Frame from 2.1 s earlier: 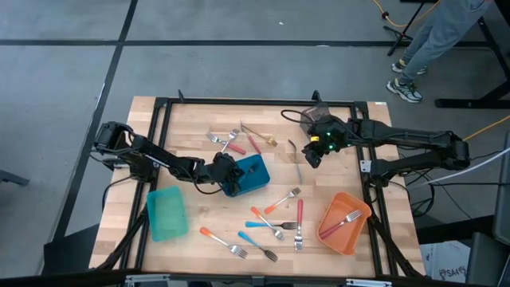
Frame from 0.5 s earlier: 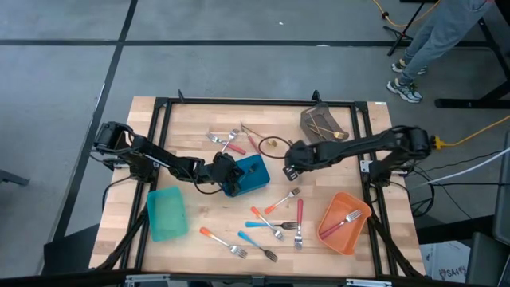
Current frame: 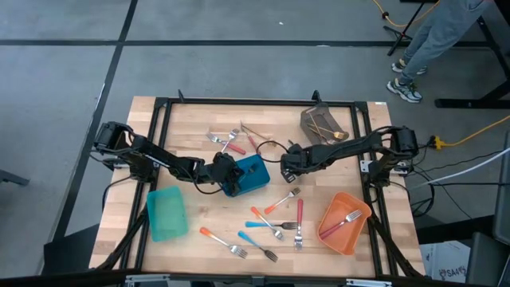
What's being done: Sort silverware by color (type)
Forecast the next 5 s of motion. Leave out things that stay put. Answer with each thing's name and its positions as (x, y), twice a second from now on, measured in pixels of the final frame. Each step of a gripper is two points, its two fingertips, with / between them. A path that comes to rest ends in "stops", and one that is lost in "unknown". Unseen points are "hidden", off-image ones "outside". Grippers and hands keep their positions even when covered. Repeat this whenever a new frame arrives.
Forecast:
blue-handled dark fork: (296, 161) (296, 161) hidden hidden hidden (262, 142) (255, 147) (254, 153) stops
robot's left gripper: (244, 171)/(245, 172) (244, 171)/(245, 172) (244, 171)/(245, 172) (244, 171)/(245, 172) (245, 171)/(246, 172) (253, 167)/(254, 169) (260, 168)/(260, 170) (260, 166)/(260, 174) (260, 166)/(259, 175) (259, 158)/(259, 165) (259, 155)/(259, 161)
robot's right gripper: (296, 166)/(299, 164) (296, 167)/(297, 167) (297, 167)/(297, 167) (301, 165)/(301, 165) (286, 152)/(286, 152) (260, 143)/(260, 143) (253, 153)/(253, 153) (253, 157)/(253, 157) (254, 160)/(254, 160) (253, 156)/(253, 156) (253, 154)/(253, 154)

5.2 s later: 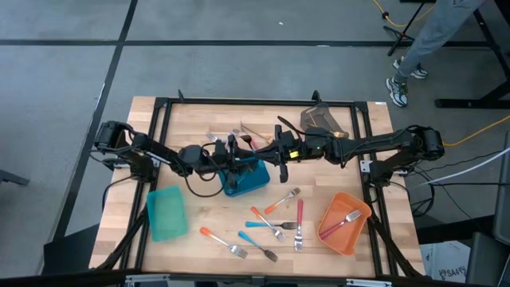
blue-handled dark fork: (254, 153) (254, 153) (255, 154) (256, 154) (257, 159) (258, 168) (250, 175) (244, 177) (250, 173) (237, 169) (232, 174)
robot's left gripper: (258, 153)/(258, 158) (264, 154)/(264, 158) (264, 155)/(264, 155) (265, 155)/(265, 155) (266, 164)/(266, 164) (258, 183)/(258, 183) (243, 192)/(243, 192) (238, 191)/(238, 191) (245, 185)/(245, 185) (228, 180)/(228, 181) (225, 186)/(225, 186)
robot's right gripper: (253, 154)/(253, 154) (253, 154)/(253, 154) (253, 154)/(253, 154) (253, 157)/(253, 153) (272, 161)/(272, 155) (276, 165)/(276, 159) stops

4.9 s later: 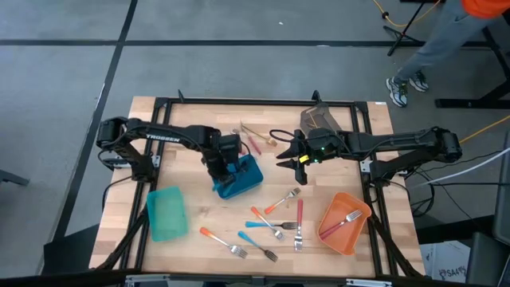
robot's left gripper: (225, 186)/(225, 186) (225, 188)/(225, 188) (225, 187)/(225, 188) (224, 189)/(225, 189) (225, 186)/(226, 186) (226, 185)/(227, 185) (226, 182)/(227, 183) (226, 180)/(228, 182) (225, 179)/(230, 182) (228, 175)/(232, 178) (233, 159)/(237, 162)

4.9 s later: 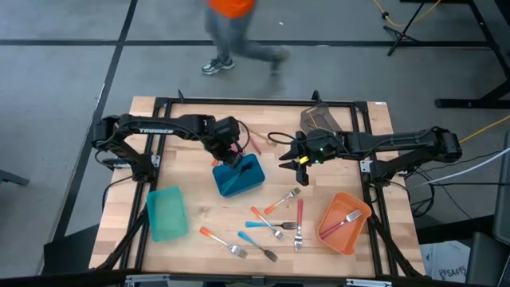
robot's left gripper: (233, 163)/(237, 165) (231, 145)/(235, 148) (227, 134)/(231, 137) (228, 138)/(232, 141) (229, 140)/(233, 143) (228, 140)/(232, 143) (230, 140)/(234, 143) (232, 141)/(233, 142) (232, 141)/(233, 142) (233, 141)/(233, 141) (236, 132)/(237, 132)

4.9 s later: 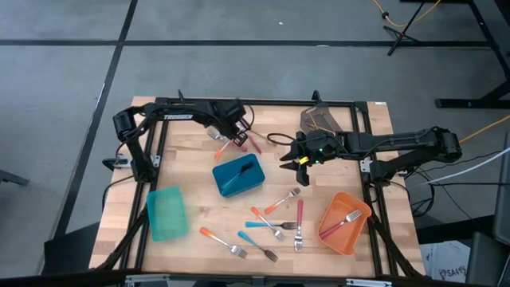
orange-handled silver fork: (229, 142) (220, 143) (205, 162) (190, 194) (180, 211) (172, 218) (163, 226) (164, 221) (166, 217) stops
robot's left gripper: (236, 134)/(236, 135) (230, 128)/(231, 129) (215, 148)/(216, 148) (201, 179)/(201, 179) (183, 202)/(184, 203) (168, 217)/(169, 218) (164, 212)/(165, 212) (170, 204)/(171, 204) (173, 202)/(174, 203) stops
robot's right gripper: (280, 167)/(280, 161) (279, 168)/(279, 163) (277, 170)/(278, 165) (277, 157)/(279, 152) stops

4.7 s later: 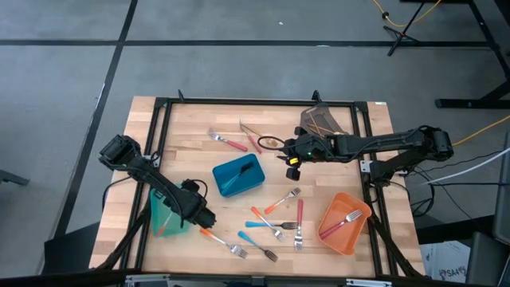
robot's left gripper: (172, 201)/(176, 204) (169, 202)/(173, 204) (169, 203)/(173, 206) (189, 204)/(192, 207) (209, 186)/(212, 190) (217, 160)/(219, 165) (219, 144)/(221, 148) (222, 142)/(223, 146) (222, 142)/(224, 147) (222, 142)/(224, 147) (221, 138)/(221, 143)
robot's right gripper: (278, 156)/(279, 151) (278, 156)/(279, 151) (278, 156)/(279, 151) (268, 150)/(270, 144) (267, 130)/(270, 125) (256, 120)/(259, 116) (259, 132)/(262, 128) (262, 137)/(264, 133) (264, 140)/(266, 136) stops

